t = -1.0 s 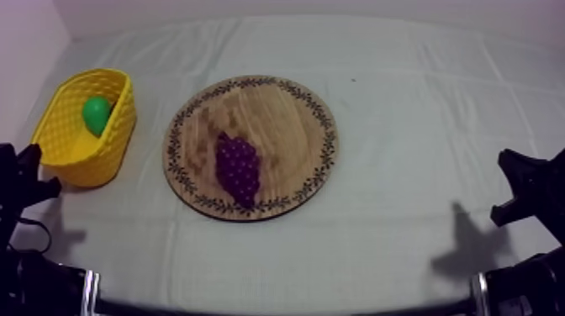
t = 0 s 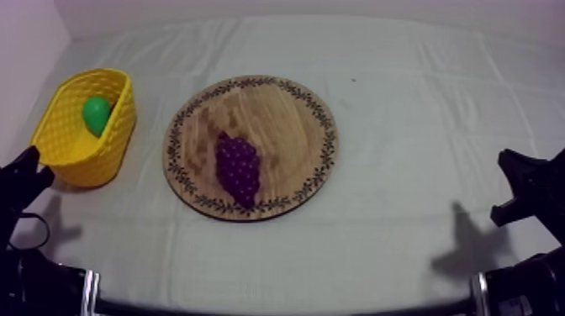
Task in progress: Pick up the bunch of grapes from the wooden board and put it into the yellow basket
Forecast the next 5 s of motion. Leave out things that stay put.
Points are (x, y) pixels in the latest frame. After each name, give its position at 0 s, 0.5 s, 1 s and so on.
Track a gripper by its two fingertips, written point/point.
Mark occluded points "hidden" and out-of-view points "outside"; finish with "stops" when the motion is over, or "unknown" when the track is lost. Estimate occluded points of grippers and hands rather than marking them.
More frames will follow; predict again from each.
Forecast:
robot's left gripper: (38, 153)/(38, 153) (25, 127)/(25, 127) (18, 22)/(19, 22) outside outside (166, 28)/(192, 26) (148, 84)/(207, 86) (165, 131)/(224, 135) (182, 150)/(243, 151) (204, 161)/(260, 165) (219, 166)/(262, 171)

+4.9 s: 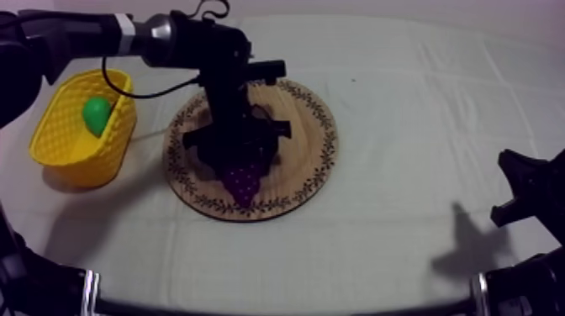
purple bunch of grapes: (238, 169) (234, 161) (174, 114) (114, 67) (78, 55) (66, 78) (85, 127) (87, 144) stops
robot's left gripper: (219, 165)/(263, 170) (220, 158)/(258, 162) (186, 134)/(224, 140) (102, 70)/(136, 74) (73, 26)/(106, 23) (62, 75)/(93, 76) (57, 94)/(96, 95) (44, 50)/(61, 47) (25, 59)/(25, 59) (45, 140)/(45, 140) (44, 148)/(44, 148)

